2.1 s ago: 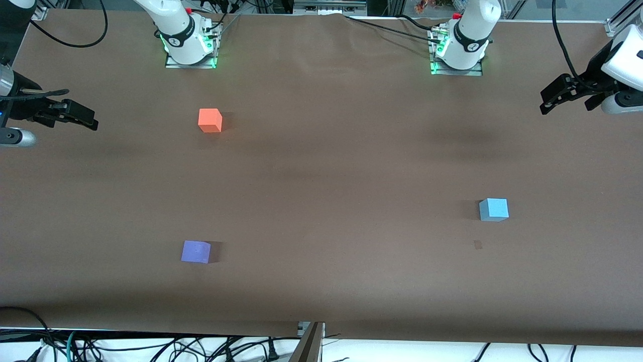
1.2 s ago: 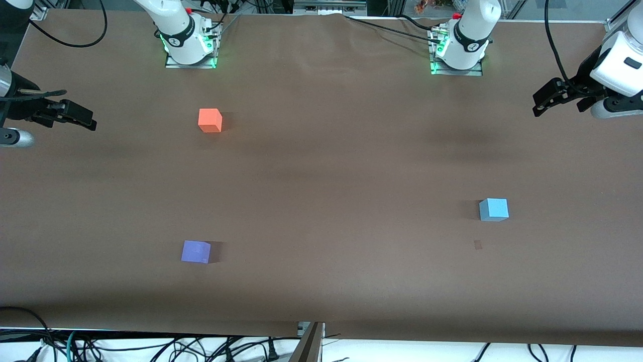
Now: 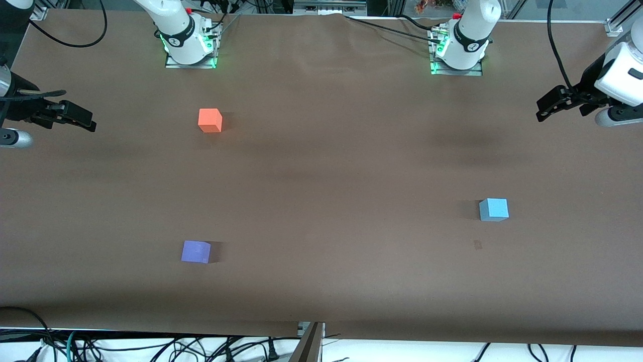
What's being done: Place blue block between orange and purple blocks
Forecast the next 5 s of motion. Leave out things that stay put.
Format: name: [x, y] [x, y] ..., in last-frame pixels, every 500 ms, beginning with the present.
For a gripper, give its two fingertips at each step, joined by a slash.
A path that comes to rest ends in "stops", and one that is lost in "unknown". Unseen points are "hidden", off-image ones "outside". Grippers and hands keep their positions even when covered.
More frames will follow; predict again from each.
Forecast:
light blue block: [493, 209] [493, 209] [493, 209] [493, 209] [493, 209] [493, 209] [493, 209] [493, 209] [491, 209] [488, 210] [478, 212]
robot's left gripper: [540, 117]/[579, 112] [542, 118]/[582, 112] [543, 118]/[582, 112] [544, 118]/[584, 112] [544, 118]/[584, 112] [527, 163]/[563, 156] [498, 201]/[528, 196] [482, 215]/[510, 213] [484, 215]/[512, 217] [482, 207]/[508, 211] [473, 209]/[490, 212]
robot's right gripper: [54, 125]/[93, 128] [53, 125]/[93, 128] [53, 125]/[93, 128] [53, 126]/[92, 129] [54, 127]/[93, 130] [51, 133]/[90, 135] [49, 135]/[89, 138] stops

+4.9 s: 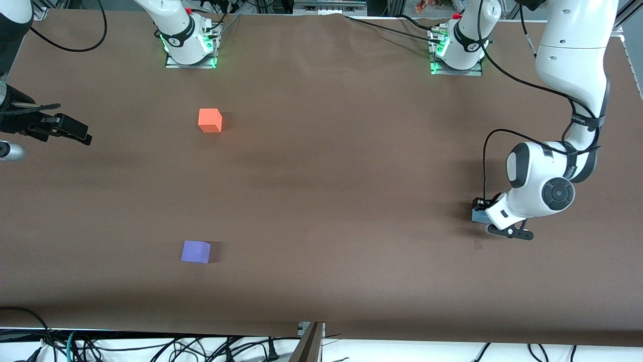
light blue block: [485, 210] [438, 221] [350, 215] [309, 196] [303, 192] stops
robot's left gripper: [476, 208]/[493, 211] [436, 219]/[452, 222] [334, 210]/[350, 208] [299, 194]/[314, 189] [290, 191]/[313, 183] [347, 193]/[377, 183] [447, 173]/[484, 167] [530, 111]/[569, 107] [529, 114]/[568, 112] [529, 119]/[567, 117] [533, 123]/[572, 123]
robot's right gripper: [49, 138]/[88, 141] [52, 139]/[91, 142] [63, 146]/[100, 149] [71, 149]/[107, 152] [116, 164]/[150, 168] [171, 176]/[203, 178] [240, 181]/[269, 179] [279, 184]/[306, 179] [286, 189]/[312, 182] [287, 193]/[313, 185] [291, 192]/[317, 183]

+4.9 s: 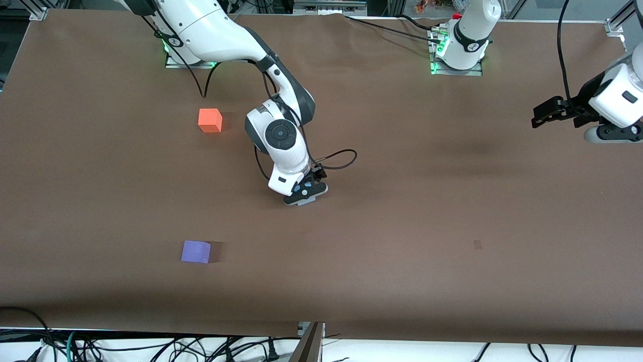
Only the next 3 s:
light blue block: [303, 192] [303, 192] [259, 192] [206, 191] [200, 185] stops
robot's left gripper: [534, 124]/[573, 123] [542, 127]/[583, 127] [547, 131]/[588, 130] [562, 134]/[604, 132] [555, 136]/[597, 135] [553, 136]/[595, 135] [544, 135]/[586, 135]
robot's right gripper: [291, 192]/[317, 183] [295, 195]/[317, 187] [262, 210]/[279, 206] [188, 195]/[205, 196] [192, 183]/[208, 184] [171, 185]/[200, 188] [111, 166]/[147, 166]

